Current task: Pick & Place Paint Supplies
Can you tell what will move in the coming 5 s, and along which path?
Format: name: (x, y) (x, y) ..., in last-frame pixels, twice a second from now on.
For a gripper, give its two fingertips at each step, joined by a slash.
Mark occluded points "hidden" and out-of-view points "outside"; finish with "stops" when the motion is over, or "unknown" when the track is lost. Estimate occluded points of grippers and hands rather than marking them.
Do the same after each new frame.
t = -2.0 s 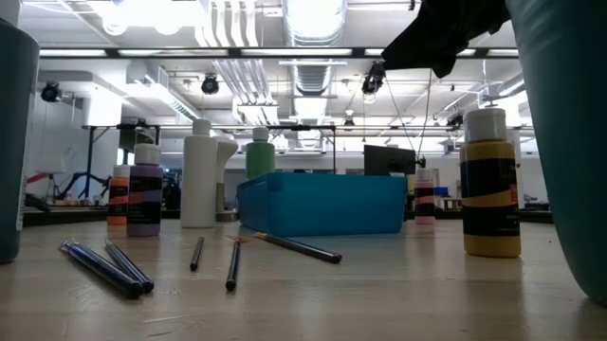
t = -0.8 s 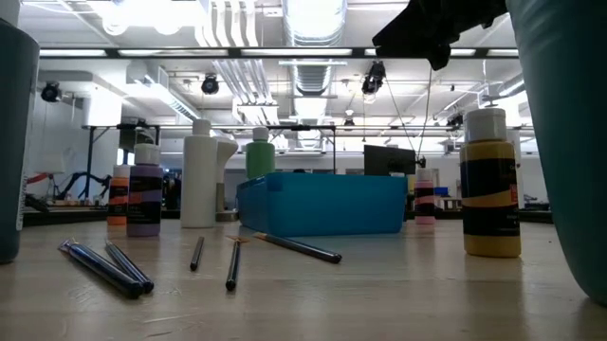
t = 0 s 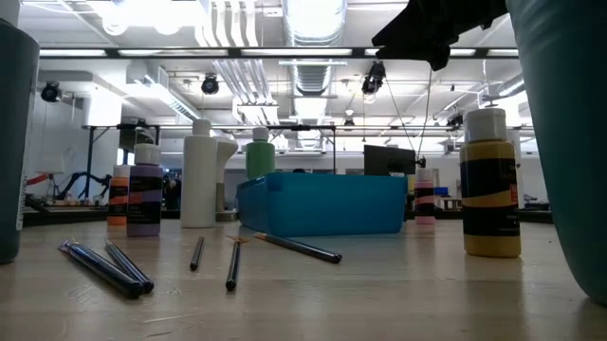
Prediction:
dark gray paint bottle: (4, 128) (4, 128) (5, 128) (9, 128) (10, 124) (58, 88) (215, 42) (267, 33) (285, 29) (301, 26) (302, 32)
robot's left gripper: outside (8, 121)/outside (42, 146)/outside (60, 150)/outside (51, 149)/outside (69, 65)/(18, 36) (240, 39)/(233, 20) (285, 32)/(285, 16) (305, 18)/(304, 0) (314, 17)/outside (320, 22)/(318, 4)
robot's right gripper: (372, 44)/(375, 56) (373, 46)/(375, 54) (374, 48)/(375, 54) (373, 47)/(375, 55) (373, 47)/(375, 55) (366, 17)/(365, 28) outside outside outside outside outside

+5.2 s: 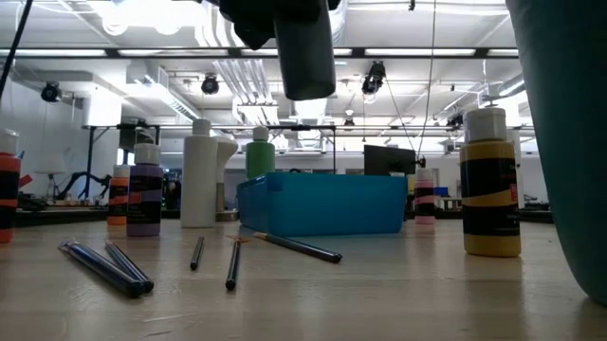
dark gray paint bottle: (303, 36) (304, 35) (304, 37) (322, 51) (332, 70) (315, 105) (300, 135) (299, 145) (296, 160) (292, 172) (291, 175)
robot's left gripper: (318, 26)/(317, 10) (318, 25)/(317, 9) (318, 26)/(316, 10) (303, 21)/outside (260, 27)/(270, 14) outside outside outside stops
robot's right gripper: outside outside outside outside (312, 28)/(316, 34) (298, 73)/(302, 77) (282, 98)/(287, 101) (282, 106)/(287, 109) (279, 123)/(284, 126) (272, 137)/(277, 140) (275, 138)/(280, 140)

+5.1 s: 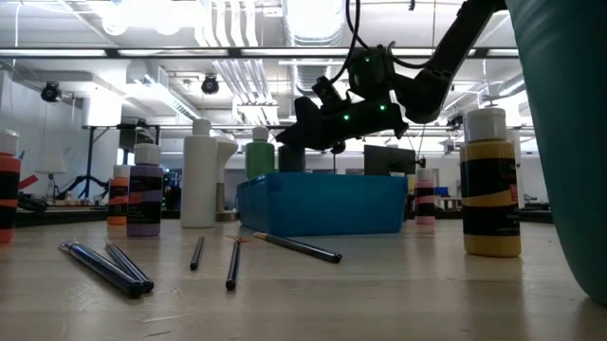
robot's left gripper: outside outside outside outside (205, 24)/(215, 13) (183, 83)/(186, 67) (159, 43)/outside (96, 125)/(33, 94) (99, 171)/(24, 160) (93, 194)/(19, 192) (91, 213)/(25, 214)
robot's right gripper: (275, 138)/(279, 140) (274, 137)/(280, 141) (271, 126)/(283, 132) (296, 72)/(303, 78) (337, 30)/(339, 39) (342, 43)/(343, 51) (352, 14)/(351, 23) stops

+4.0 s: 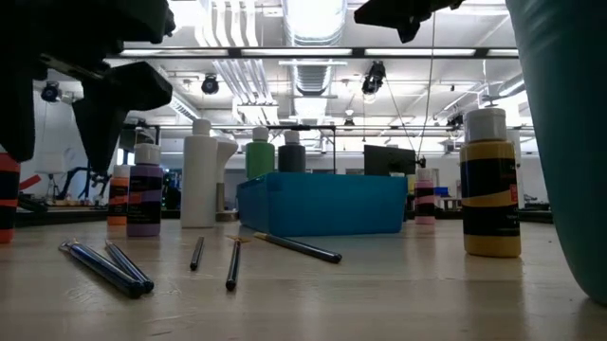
thick dark blue paintbrush: (100, 268) (100, 268) (100, 268) (100, 268) (100, 268) (100, 268) (100, 268) (102, 266) (87, 202) (116, 123) (185, 63)
purple paint bottle: (145, 191) (146, 191) (146, 191) (147, 191) (148, 191) (160, 193) stops
robot's left gripper: (99, 171)/(24, 160) (93, 194)/(19, 192) (91, 213)/(25, 214) (95, 225)/(30, 227) (86, 235)/(19, 238) (77, 252)/(5, 259) (82, 251)/(32, 257) (67, 252)/(53, 254) (32, 223)/(31, 223) (75, 146)/(75, 146) (173, 58)/(173, 58)

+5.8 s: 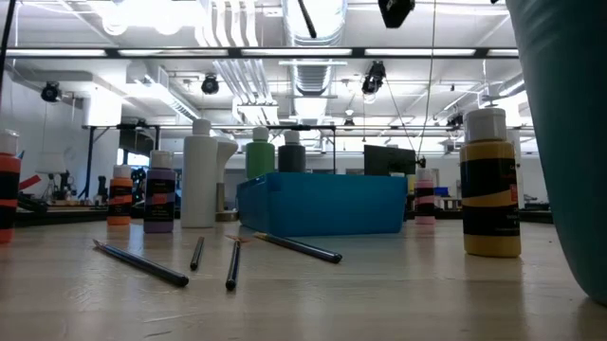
thick dark blue paintbrush: (303, 9) (333, 3) hidden (363, 4) hidden hidden hidden hidden hidden hidden hidden
robot's left gripper: outside outside outside outside outside outside outside outside (269, 7)/(270, 6) stops

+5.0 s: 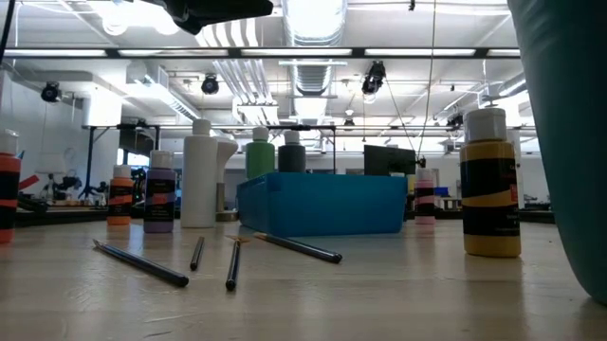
robot's left gripper: (270, 8)/(270, 7) (270, 8)/(270, 7) (270, 8)/(270, 7) (270, 8)/(270, 7) (270, 8)/(270, 7) (270, 4)/(271, 3) outside outside (207, 53)/(195, 45) (139, 131)/(111, 129) (112, 188)/(78, 191)

